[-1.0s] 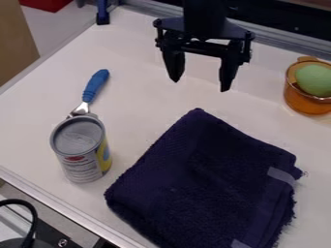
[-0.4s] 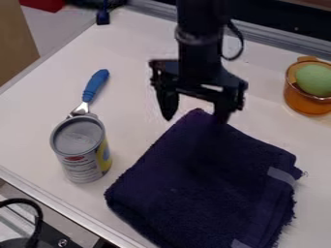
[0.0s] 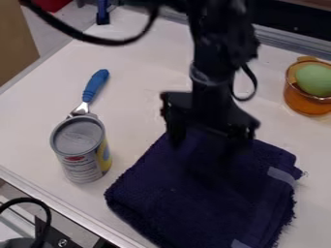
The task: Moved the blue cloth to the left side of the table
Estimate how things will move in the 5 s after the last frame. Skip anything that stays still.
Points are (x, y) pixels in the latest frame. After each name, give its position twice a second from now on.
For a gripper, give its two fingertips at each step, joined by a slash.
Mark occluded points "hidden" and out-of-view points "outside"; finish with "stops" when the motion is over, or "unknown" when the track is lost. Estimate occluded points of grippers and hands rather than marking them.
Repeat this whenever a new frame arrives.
dark blue folded cloth: (209, 188) (210, 189) (210, 189) (211, 175) (212, 151) (201, 125) (187, 109) (183, 99) stops
black robot gripper: (175, 149)/(225, 163) (191, 175)/(231, 191) (202, 187)/(224, 195) (209, 174)/(223, 179) (213, 149)/(226, 152) (202, 123)/(214, 127) (188, 106)/(199, 110) (186, 95)/(197, 98) (177, 83)/(198, 86) (166, 70)/(199, 74) (160, 62)/(200, 66)

